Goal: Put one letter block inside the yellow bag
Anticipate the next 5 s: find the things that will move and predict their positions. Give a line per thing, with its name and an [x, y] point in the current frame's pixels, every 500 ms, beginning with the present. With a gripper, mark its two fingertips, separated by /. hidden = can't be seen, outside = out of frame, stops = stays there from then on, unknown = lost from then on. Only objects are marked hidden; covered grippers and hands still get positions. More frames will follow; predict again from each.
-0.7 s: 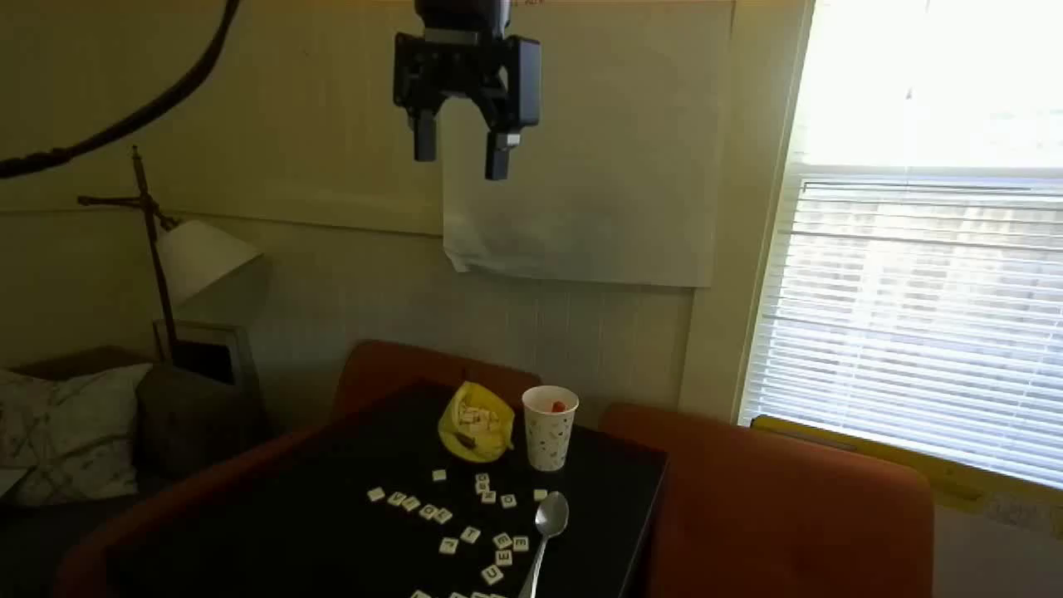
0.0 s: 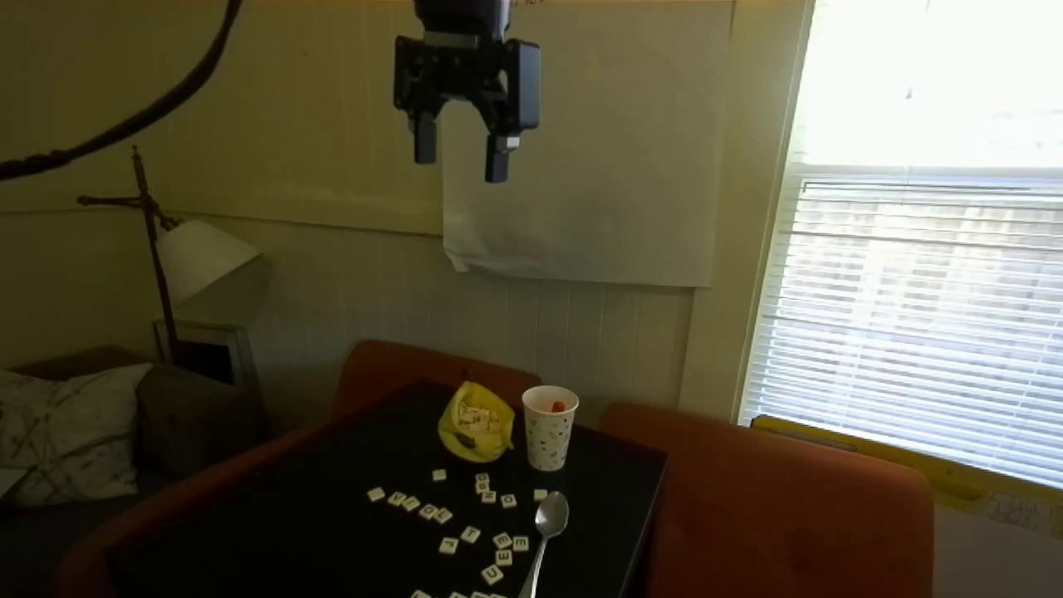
gripper: [498, 181]/[432, 166] [482, 263]/[432, 246] [462, 344]/[438, 322] [447, 411]/[431, 379] [439, 428]/[427, 393] [432, 439]/[416, 408] [428, 446]/[415, 419] [436, 464]/[427, 432] [444, 477]/[438, 443] [447, 479]/[442, 454] [450, 476]/[445, 457]

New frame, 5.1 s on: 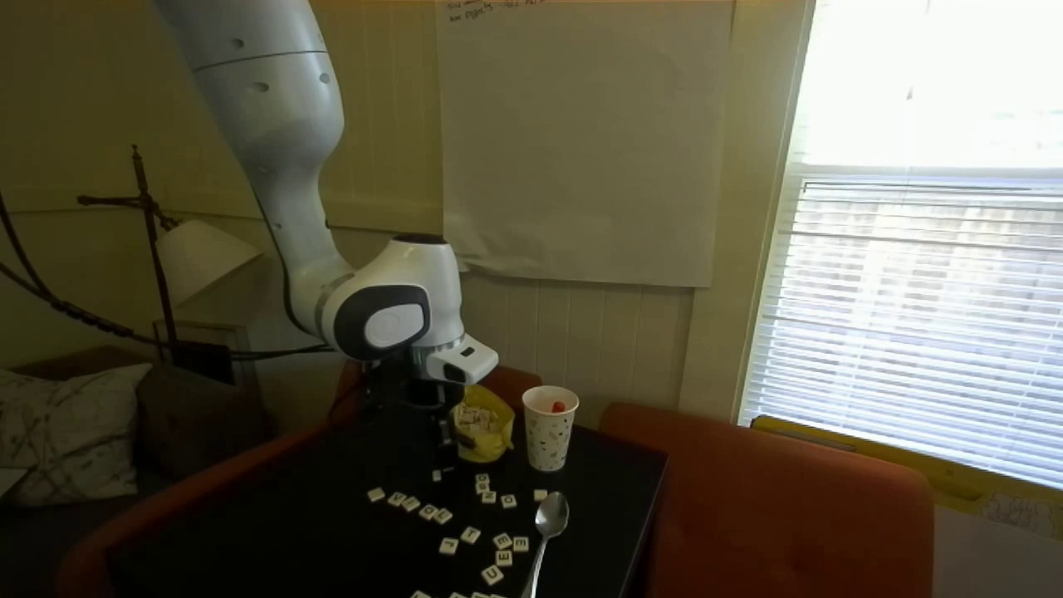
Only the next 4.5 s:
white letter block: [438, 475] [438, 475] [438, 475] [443, 467] [459, 413] [470, 412] [480, 419] stops
gripper: [449, 478]/[445, 460] [445, 483]/[441, 468] [442, 482]/[439, 470] [444, 474]/[442, 466] [461, 410]/[458, 403] [465, 398]/[461, 391] [479, 413]/[475, 406] [482, 404]/[469, 383] [431, 412]/[410, 382] [400, 394]/[381, 362]

